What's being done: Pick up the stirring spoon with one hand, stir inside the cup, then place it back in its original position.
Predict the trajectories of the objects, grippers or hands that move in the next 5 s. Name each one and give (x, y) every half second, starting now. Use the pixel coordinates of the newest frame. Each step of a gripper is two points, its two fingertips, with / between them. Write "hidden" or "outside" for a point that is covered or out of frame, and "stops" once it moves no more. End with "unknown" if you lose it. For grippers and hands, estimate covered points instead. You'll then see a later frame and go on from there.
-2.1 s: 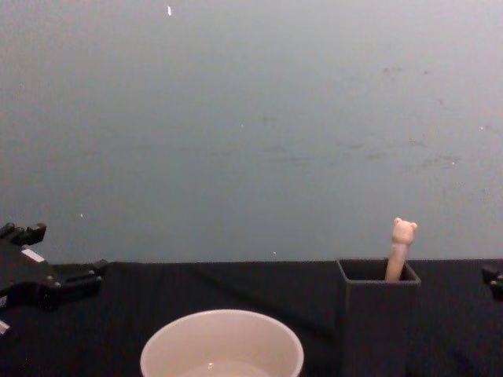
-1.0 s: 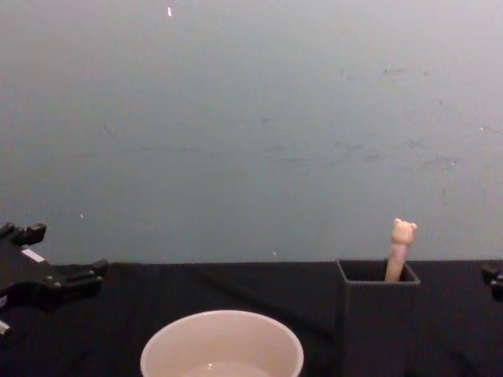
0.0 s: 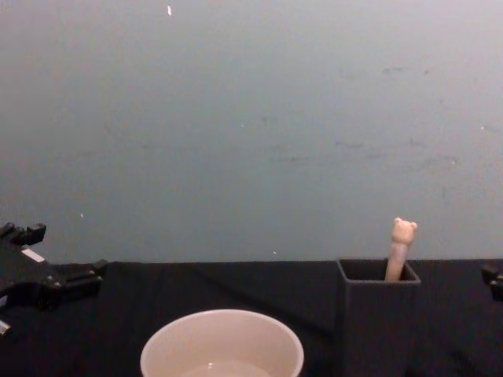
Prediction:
metal spoon with bear handle: (390, 297) (390, 297) (390, 297) (390, 297) (390, 297) (390, 297) (390, 297) (390, 297) (388, 294) (383, 288) (380, 225)
robot's right gripper: (491, 273)/outside (491, 273)/outside (483, 262)/outside (461, 261)/outside (416, 262)/(454, 239) (378, 248)/(417, 231) (369, 247)/(409, 231) (374, 244)/(404, 232) (385, 240)/(398, 235) (384, 230)/(393, 227) (387, 154)/(396, 150)

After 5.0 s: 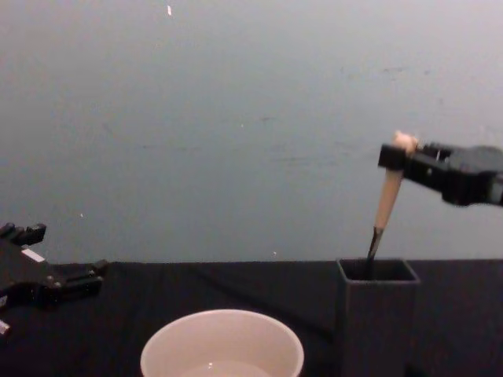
metal spoon with bear handle: (380, 225) (376, 137) (294, 194) (248, 258) (232, 297) (241, 307) (239, 314) (223, 326) (220, 309) (238, 305) (260, 316)
robot's right gripper: (387, 154)/(396, 150) (387, 61)/(395, 57) (295, 117)/(303, 109) (247, 194)/(254, 184) (225, 243)/(232, 231) (227, 251)/(235, 238) (258, 260)/(265, 247) (224, 274)/(231, 260) (205, 251)/(214, 240) (228, 248)/(237, 237) (257, 260)/(265, 247)

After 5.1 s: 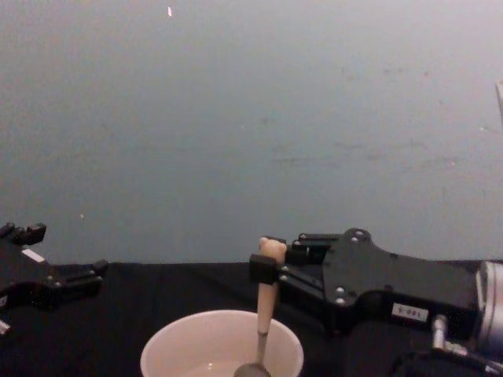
metal spoon with bear handle: (264, 319) (217, 322) (230, 308) (245, 299) (252, 311) (214, 319) (220, 307) (241, 304) (253, 310) (235, 317) (217, 306)
robot's right gripper: (257, 263)/(265, 250) (209, 268)/(218, 255) (217, 241)/(226, 230) (236, 239)/(245, 228) (252, 254)/(260, 243) (203, 262)/(213, 250) (212, 246)/(222, 235) (229, 245)/(238, 234) (254, 247)/(263, 237) (229, 267)/(238, 255) (201, 241)/(212, 230)

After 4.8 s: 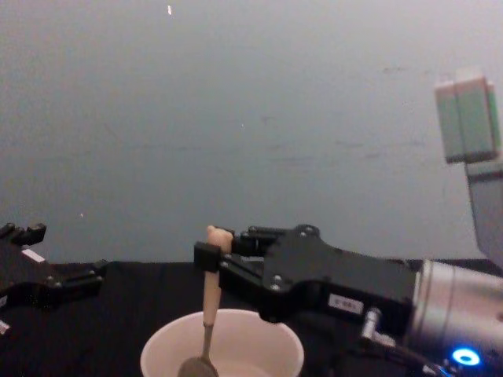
metal spoon with bear handle: (210, 314) (228, 293) (260, 236) (292, 179) (326, 137) (364, 156) (402, 174) (390, 224) (383, 261) (382, 278) (383, 287)
robot's right gripper: (203, 253)/(214, 242) (218, 233)/(228, 224) (229, 226)/(239, 217) (257, 151)/(267, 143) (350, 55)/(359, 48) (407, 75)/(415, 68) (411, 103)/(418, 96) (395, 151)/(403, 144) (383, 200)/(390, 195) (379, 221)/(387, 216) (379, 235)/(387, 229)

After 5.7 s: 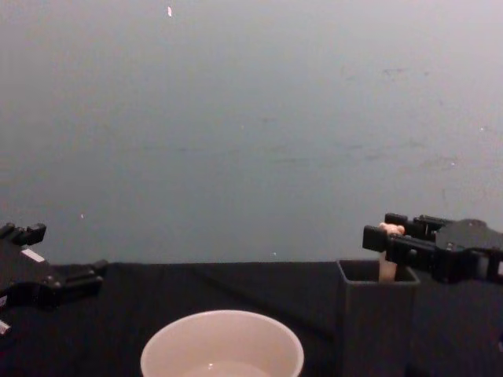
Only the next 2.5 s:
robot's right gripper: (371, 236)/(389, 224) (364, 241)/(397, 220) (388, 149)/(431, 137) (437, 216)/(493, 204) (430, 269)/(484, 254) (430, 267)/(484, 252)

